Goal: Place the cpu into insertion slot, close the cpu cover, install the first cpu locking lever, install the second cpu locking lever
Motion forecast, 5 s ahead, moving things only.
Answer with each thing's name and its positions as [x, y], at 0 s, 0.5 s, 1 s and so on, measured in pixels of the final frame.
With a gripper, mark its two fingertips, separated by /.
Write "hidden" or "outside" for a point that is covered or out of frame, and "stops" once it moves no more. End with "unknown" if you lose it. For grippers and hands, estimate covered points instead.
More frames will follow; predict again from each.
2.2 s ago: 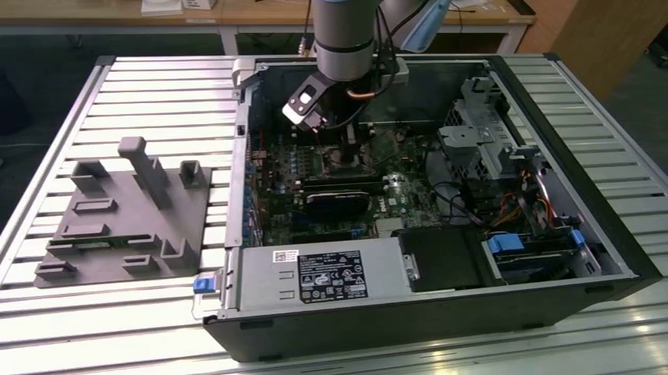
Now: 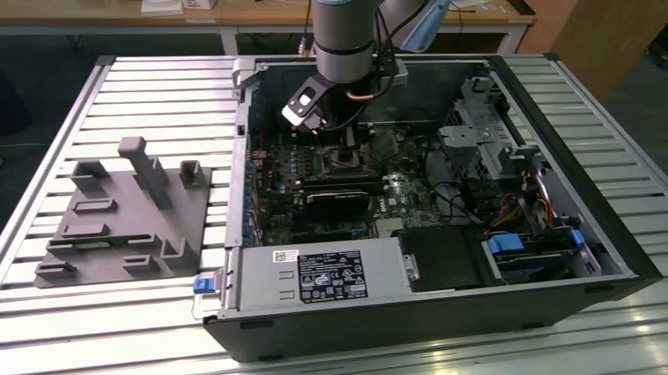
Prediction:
gripper: [347, 163]/[347, 163] [347, 164]/[347, 164] [347, 165]/[347, 165] [347, 165]/[347, 165] [347, 165]/[347, 165] [347, 162]/[347, 162] [348, 156]/[348, 156] [348, 150]/[348, 150] stops

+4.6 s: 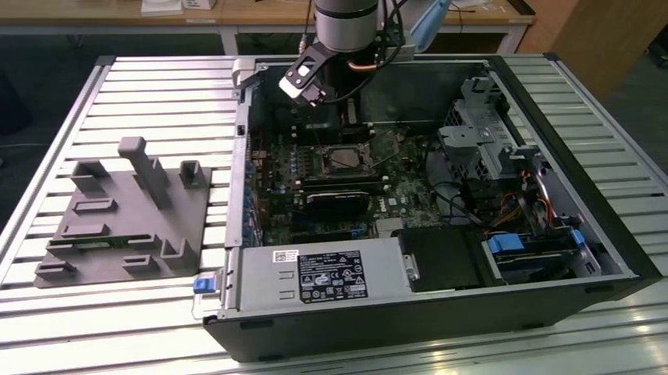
gripper: [349, 147]/[349, 147] [349, 147]/[349, 147] [350, 147]/[350, 146] [351, 147]/[351, 146] [353, 147]/[353, 146] [355, 146]/[355, 146] [358, 146]/[358, 146] stops

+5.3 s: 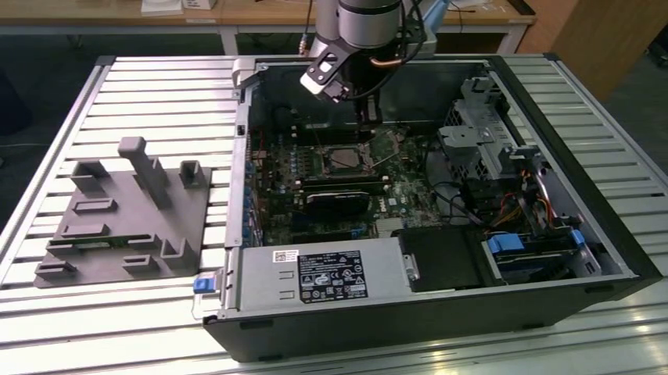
gripper: [365, 144]/[364, 144] [368, 144]/[368, 144] [372, 144]/[371, 143] [375, 143]/[375, 143] [377, 143]/[377, 143] [381, 143]/[381, 143] [386, 143]/[386, 142] [392, 142]/[392, 142] [399, 142]/[399, 142] [404, 142]/[404, 141] [409, 143]/[409, 143]

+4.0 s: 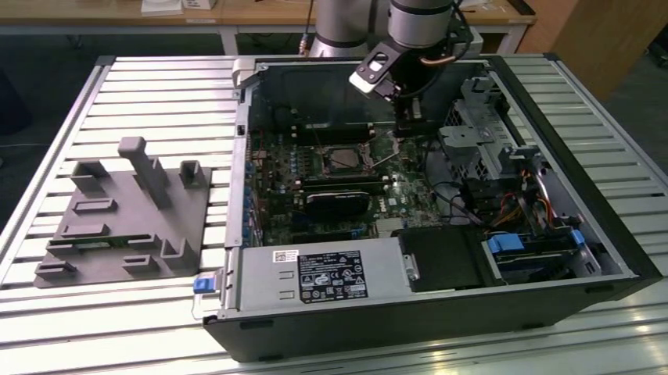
metal CPU socket cover: [382, 148] [382, 148] [382, 148] [382, 148] [382, 148] [381, 147] [380, 146] [378, 145] [375, 144] [371, 143] [364, 143]
gripper: [399, 142]/[399, 142] [404, 142]/[404, 141] [409, 143]/[409, 143] [408, 147]/[408, 146] [407, 149]/[407, 148] [406, 149]/[406, 149] [399, 150]/[399, 150] [396, 150]/[396, 150] [394, 150]/[393, 150] [386, 150]/[386, 150] [375, 151]/[375, 151]

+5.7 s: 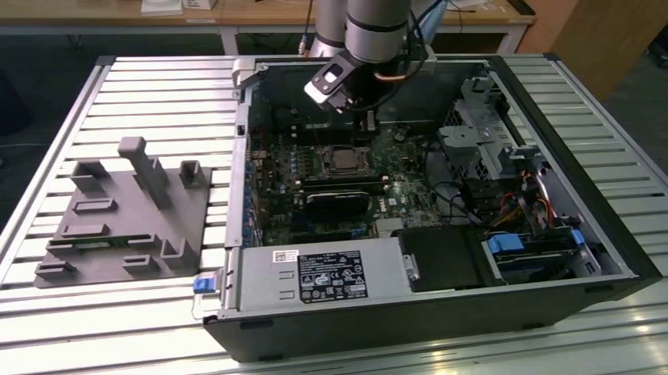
gripper: [361, 151]/[361, 151] [350, 153]/[350, 153] [343, 156]/[343, 156] [339, 160]/[339, 159] stops

